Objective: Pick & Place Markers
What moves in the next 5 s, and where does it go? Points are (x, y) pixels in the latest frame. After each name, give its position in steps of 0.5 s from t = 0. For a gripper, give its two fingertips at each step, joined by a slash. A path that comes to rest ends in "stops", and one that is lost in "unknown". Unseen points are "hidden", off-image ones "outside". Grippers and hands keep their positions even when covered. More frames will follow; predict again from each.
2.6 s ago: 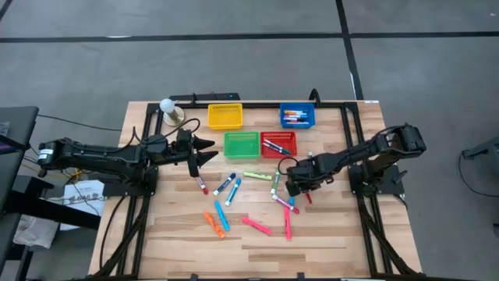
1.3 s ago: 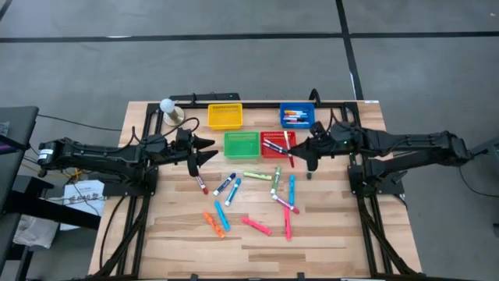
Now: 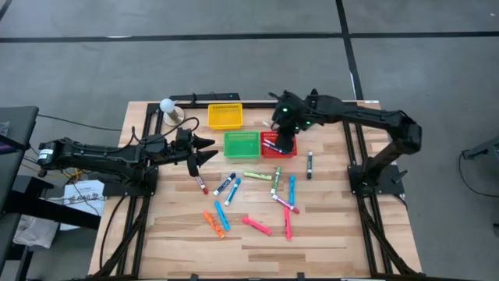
white marker with red cap: (277, 130) (276, 135) (276, 141) (276, 145) stops
robot's left gripper: (216, 142)/(218, 151) (216, 142)/(218, 151) (216, 141)/(218, 151) (216, 142)/(218, 151) (216, 141)/(218, 151) (216, 141)/(218, 151) (216, 141)/(218, 150) (217, 143)/(218, 152) (217, 151)/(217, 160) (219, 157)/(219, 166) (223, 195)/(223, 200)
robot's right gripper: (278, 133)/(278, 131) (279, 143)/(280, 142) (281, 147)/(281, 146) (278, 148)/(279, 146) (277, 149)/(279, 145) (279, 149)/(281, 144) (280, 141)/(282, 136) (286, 150)/(288, 145) (296, 153)/(297, 149) (305, 154)/(306, 150) (309, 155)/(309, 151)

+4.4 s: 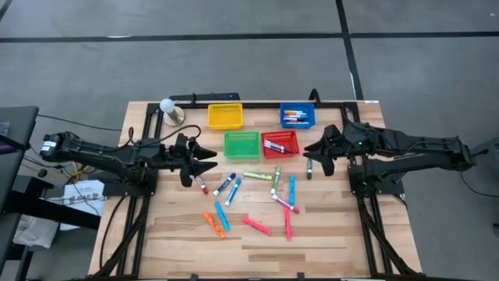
orange highlighter: (214, 225) (214, 225) (214, 225) (214, 225) (214, 225) (214, 225) (213, 225) (212, 225) (211, 226) (209, 227) (204, 229)
robot's left gripper: (218, 154)/(217, 164) (224, 185)/(224, 191) (216, 219)/(219, 222) (215, 235)/(221, 234) (205, 235)/(214, 232) (209, 227)/(218, 224) (206, 225)/(216, 222) (203, 228)/(213, 225) (203, 228)/(213, 225) (203, 227)/(209, 226) (204, 227)/(208, 226)

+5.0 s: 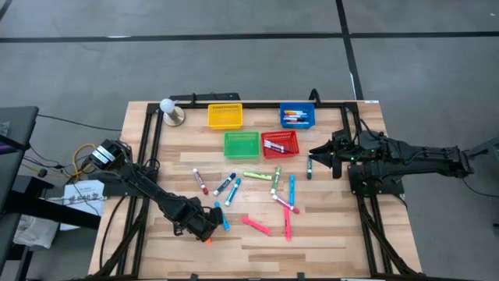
orange highlighter: (204, 229) (210, 214) (215, 199) (223, 159) (224, 122) (221, 99) (224, 93) (223, 101) (223, 108) (223, 114) (223, 119)
robot's left gripper: (204, 227)/(208, 226) (206, 226)/(210, 225) (216, 196)/(219, 196) (225, 156)/(227, 157) (225, 116)/(227, 118) (222, 94)/(224, 97) (227, 91)/(229, 94) (228, 99)/(230, 102) (226, 109)/(227, 112) (228, 113)/(228, 116) (226, 118)/(227, 121)

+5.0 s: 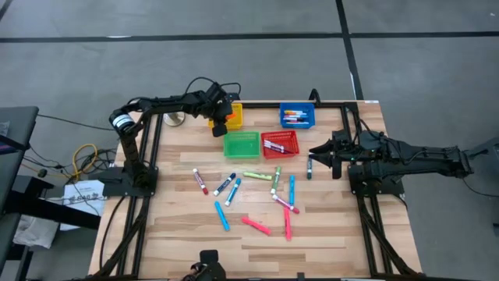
robot's left gripper: (226, 118)/(227, 121) (225, 115)/(226, 121) (227, 104)/(229, 111) (244, 137)/(245, 145) (254, 173)/(255, 181) (241, 204)/(246, 207) (219, 221)/(227, 221) (216, 217)/(224, 216) (217, 216)/(225, 215) (215, 224)/(223, 223) (216, 224)/(219, 224)

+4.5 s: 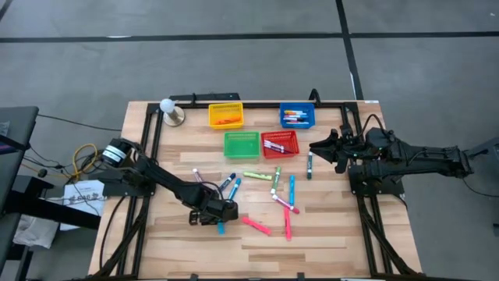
blue highlighter: (219, 218) (220, 211) (220, 204) (221, 197) (222, 164) (224, 130) (220, 100) (218, 89) (226, 89) (228, 98) (226, 107)
robot's left gripper: (215, 224)/(223, 223) (216, 224)/(219, 224) (217, 222)/(220, 222) (221, 201)/(224, 202) (226, 168)/(228, 169) (228, 132)/(230, 134) (222, 102)/(224, 105) (218, 91)/(220, 94) (227, 89)/(229, 92) (227, 99)/(229, 102) (225, 112)/(225, 115)

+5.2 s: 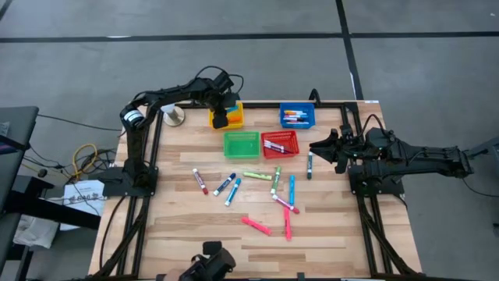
robot's left gripper: (224, 112)/(225, 115) (223, 114)/(224, 117) (223, 113)/(223, 117) (221, 117)/(221, 121) (221, 111)/(221, 118) (234, 113)/(236, 121) (254, 153)/(253, 162) (265, 171)/(263, 180) (266, 175)/(264, 183) (265, 171)/(264, 178) (263, 174)/(262, 182)

